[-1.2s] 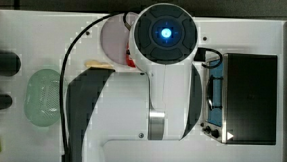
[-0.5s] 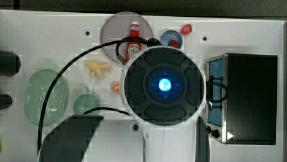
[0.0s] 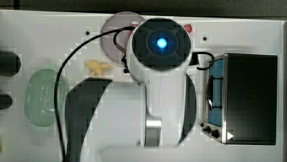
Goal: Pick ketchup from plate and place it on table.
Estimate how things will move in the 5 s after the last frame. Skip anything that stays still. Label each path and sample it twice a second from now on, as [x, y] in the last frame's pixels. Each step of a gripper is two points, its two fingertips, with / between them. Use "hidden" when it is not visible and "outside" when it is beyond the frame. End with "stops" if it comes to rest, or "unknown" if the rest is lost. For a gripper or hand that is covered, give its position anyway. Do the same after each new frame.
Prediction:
red ketchup bottle: [134, 46] hidden hidden hidden hidden hidden [134, 45] [135, 42] [139, 39] [149, 57] [155, 75]
gripper: [160, 85]/[135, 68] [157, 75]/[135, 63] [148, 65]/[127, 58] [145, 58]/[125, 55] [145, 52]/[126, 50] [143, 56]/[126, 54] [141, 54]/[128, 53] [144, 53]/[131, 52] [148, 55]/[131, 52] [159, 64]/[139, 60] [162, 99]/[147, 93]

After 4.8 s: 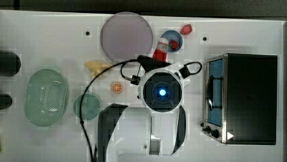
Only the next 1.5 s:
red ketchup bottle: [156, 69] [153, 83] [152, 92] hidden
gripper: [162, 88]/[145, 83] [160, 102]/[146, 97] [159, 104]/[142, 97] [161, 98]/[143, 88]

